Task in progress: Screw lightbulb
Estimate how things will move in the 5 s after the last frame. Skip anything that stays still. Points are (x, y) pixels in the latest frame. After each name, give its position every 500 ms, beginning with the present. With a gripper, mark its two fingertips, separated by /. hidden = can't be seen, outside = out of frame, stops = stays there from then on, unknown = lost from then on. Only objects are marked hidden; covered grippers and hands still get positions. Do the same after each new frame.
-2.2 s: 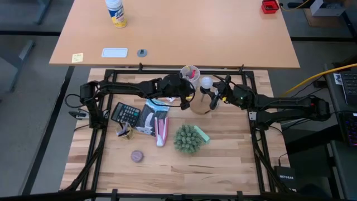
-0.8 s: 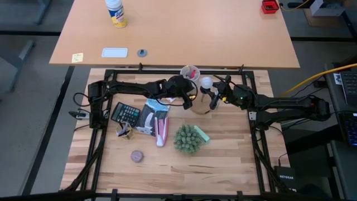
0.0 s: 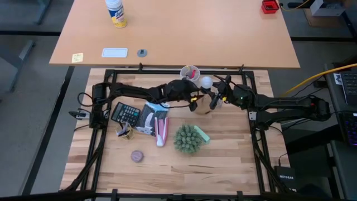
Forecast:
white lightbulb: (206, 84) (206, 84) (205, 85) (205, 86) (204, 87) (203, 89) (206, 89) (209, 88) (212, 94) (215, 101) (214, 108)
lamp with round wooden base: (201, 102) (201, 102) (201, 103) (202, 104) (203, 106) (203, 107) (201, 109) (199, 111) stops
robot's left gripper: (201, 91)/(204, 96) (197, 88)/(199, 93) (198, 92)/(200, 98) (205, 94)/(207, 99) (205, 93)/(207, 99) (206, 96)/(207, 100) (204, 101)/(204, 106) stops
robot's right gripper: (204, 87)/(207, 82) (204, 87)/(207, 82) (203, 89)/(206, 83) (202, 90)/(205, 85) (202, 91)/(205, 85) (202, 93)/(204, 87) (204, 95)/(205, 89) (205, 93)/(207, 87) (209, 96)/(212, 91) (213, 108)/(216, 103) (215, 114)/(217, 109)

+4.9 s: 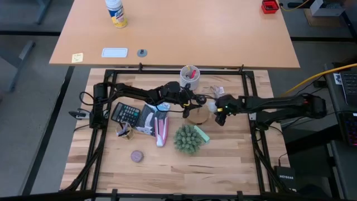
robot's left gripper: (202, 101)/(202, 107) (202, 101)/(202, 107) (201, 101)/(201, 107) (201, 101)/(201, 106) (194, 100)/(195, 106) (183, 94)/(183, 99) (162, 82)/(162, 82) (139, 86)/(139, 86) (150, 95)/(150, 96) (151, 100)/(151, 100) (148, 103)/(148, 104)
robot's right gripper: (214, 113)/(217, 108) (215, 116)/(217, 111) (214, 116)/(217, 111) (214, 118)/(218, 110) (213, 114)/(217, 106) (218, 108)/(222, 99) (219, 94)/(219, 94) (239, 80)/(239, 79) (241, 91)/(241, 90) (235, 98)/(235, 97) (228, 99)/(228, 98)

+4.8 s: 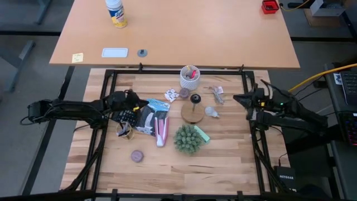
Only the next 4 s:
robot's left gripper: (149, 102)/(149, 103) (147, 105)/(147, 105) (146, 107)/(146, 107) (143, 110)/(143, 110) (141, 108)/(141, 108) (139, 101)/(139, 102) stops
robot's right gripper: (234, 98)/(234, 96) (224, 101)/(224, 100) stops

